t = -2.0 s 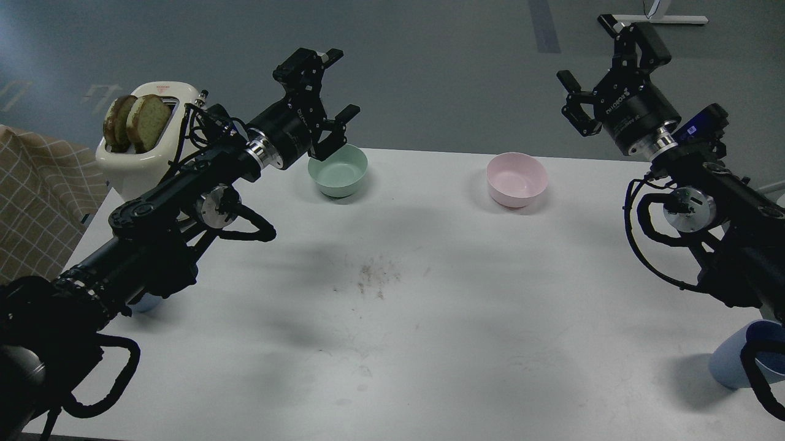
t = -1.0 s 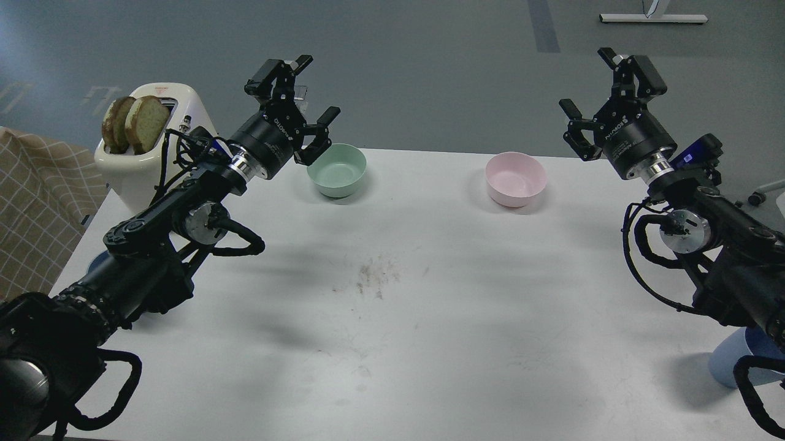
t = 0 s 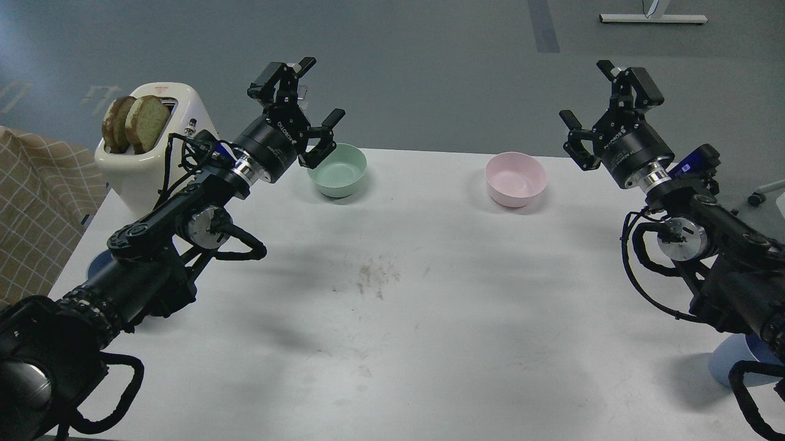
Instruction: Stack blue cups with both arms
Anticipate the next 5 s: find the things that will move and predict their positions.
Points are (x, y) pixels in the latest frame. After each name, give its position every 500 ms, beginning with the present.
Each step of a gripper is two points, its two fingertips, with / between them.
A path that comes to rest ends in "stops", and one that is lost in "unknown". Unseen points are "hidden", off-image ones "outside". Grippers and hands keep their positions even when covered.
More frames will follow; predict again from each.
blue cup: (125, 278) (125, 278) (125, 278) (125, 278) (125, 278) (126, 278) (127, 278) (128, 278) (137, 264) (202, 232) (362, 230)
robot's left gripper: (315, 60)/(343, 107) (313, 57)/(341, 105) (323, 57)/(350, 105) (287, 55)/(287, 97) (162, 150)/(129, 153) (112, 233)/(67, 222) (120, 262)/(79, 254) (108, 271)/(108, 271) (106, 259)/(106, 259) (170, 188)/(170, 188) (349, 203)/(349, 203)
robot's right gripper: (605, 62)/(567, 108) (600, 64)/(563, 109) (597, 63)/(559, 109) (600, 61)/(562, 107) (605, 62)/(567, 107) (607, 66)/(569, 111) (604, 74)/(566, 119) (607, 76)/(569, 120) (606, 77)/(568, 122) outside/(574, 40) outside

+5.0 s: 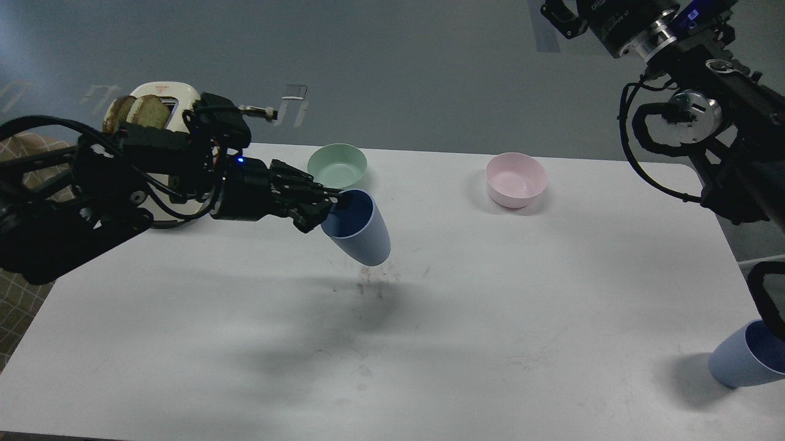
blue cup: (357, 227) (413, 262) (411, 265) (410, 269) stops
robot's left gripper: (334, 199)/(334, 199) (413, 239)/(413, 239) (411, 243)/(411, 243) (416, 260)/(401, 229) (430, 185)/(400, 158) outside/(342, 30) outside/(373, 47) (417, 12)/(415, 61) (420, 24)/(418, 72) (414, 23)/(412, 71) (407, 23)/(406, 71)
robot's right gripper: outside outside outside outside outside (662, 2)/(654, 57) (756, 188)/outside outside outside (782, 343)/outside (778, 356)/outside

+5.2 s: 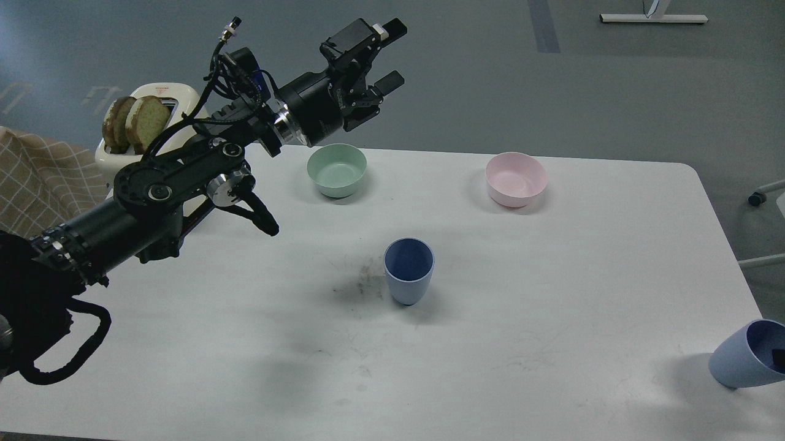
blue cup: (749, 354) (749, 337) (731, 249) (627, 175) (518, 177) (454, 211) (430, 229) (424, 233) (421, 239) (413, 247) (407, 254)
robot's left gripper: (406, 27)/(404, 75) (403, 28)/(402, 75) (406, 28)/(405, 76) (401, 30)/(399, 77) (396, 30)/(394, 76) (397, 29)/(395, 76) (398, 30)/(396, 77) (396, 31)/(395, 78) (394, 28)/(393, 75) (393, 27)/(392, 74) (377, 26)/(377, 72)
robot's right gripper: (782, 359)/(783, 359) (773, 341)/(773, 341) (763, 237)/(763, 237) (650, 160)/(650, 160) (514, 152)/(514, 152) (465, 198)/(465, 198) (440, 214)/(440, 214) (433, 219)/(434, 218) (431, 225)/(433, 222) (425, 229)/(435, 216) (430, 170)/(457, 150)

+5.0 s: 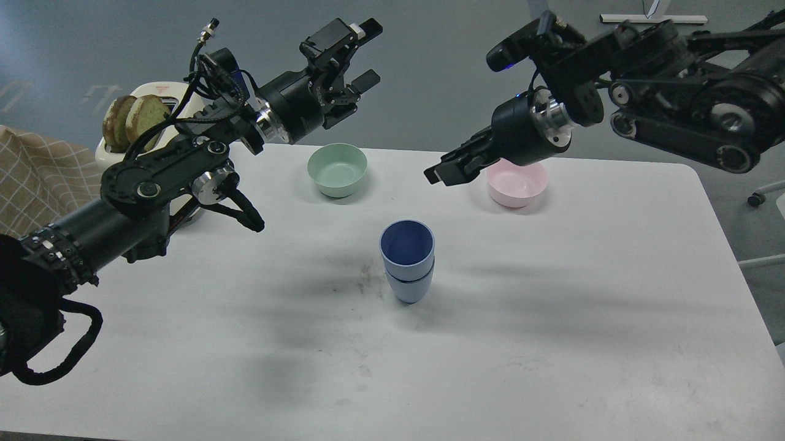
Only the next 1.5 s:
robot's left gripper: (380, 26)/(380, 73) (344, 11)/(347, 59) outside/(313, 42) outside/(321, 50)
robot's right gripper: (426, 181)/(451, 162) (550, 7)/(586, 21) outside outside

